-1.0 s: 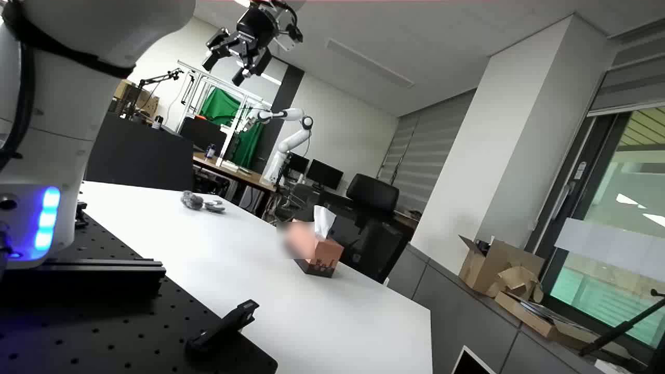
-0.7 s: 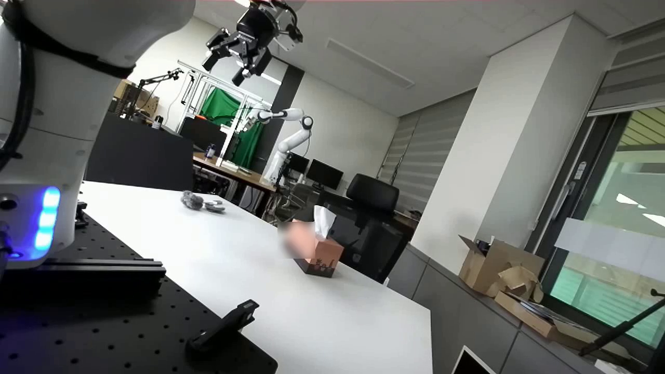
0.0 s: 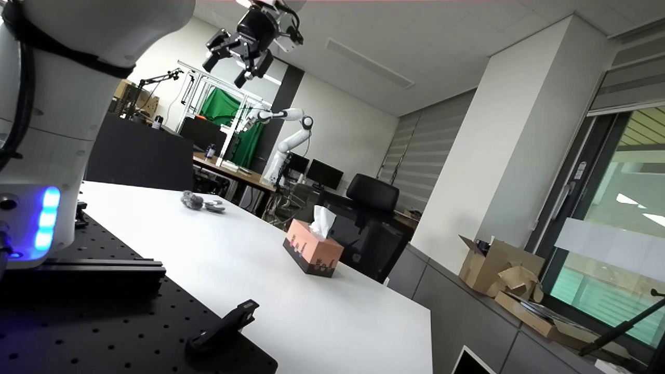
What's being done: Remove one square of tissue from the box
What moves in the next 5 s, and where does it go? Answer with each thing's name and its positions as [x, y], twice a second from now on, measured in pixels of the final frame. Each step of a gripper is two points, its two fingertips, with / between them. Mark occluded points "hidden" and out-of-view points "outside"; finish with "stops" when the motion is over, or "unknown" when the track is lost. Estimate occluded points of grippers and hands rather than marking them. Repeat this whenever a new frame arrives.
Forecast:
gripper: [238, 86]/[209, 70] [279, 129]/[251, 119] [313, 163]/[292, 155] [318, 166]/[297, 159] [318, 166]/[297, 159] [332, 183]/[308, 178] [347, 200]/[324, 200] [334, 201]/[314, 200] [332, 205]/[314, 203] [329, 212]/[312, 208] [325, 213]/[309, 211]

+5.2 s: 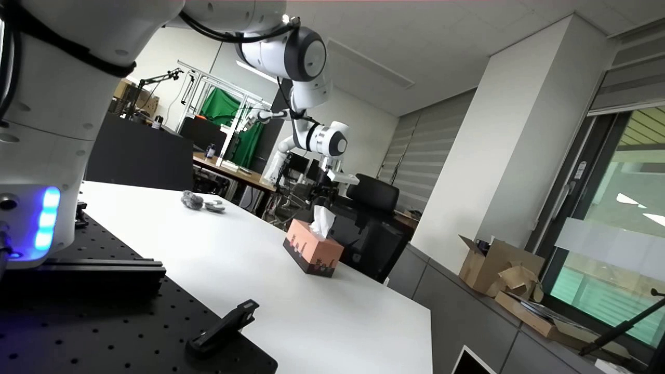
white tissue sheet: [323, 222] [323, 222] [323, 222] [322, 222] [321, 221] [324, 212] [316, 186] [285, 181] [247, 192] [224, 204] [229, 216]
gripper: [326, 211]/[309, 210] [323, 210]/[305, 209] [323, 212]/[304, 210] [321, 217]/[308, 216] [318, 217]/[316, 217] [327, 198]/[327, 198] [321, 165]/[321, 165] [288, 159]/[288, 159] [255, 175]/[255, 175] [235, 189]/[235, 188] [247, 205]/[240, 201]

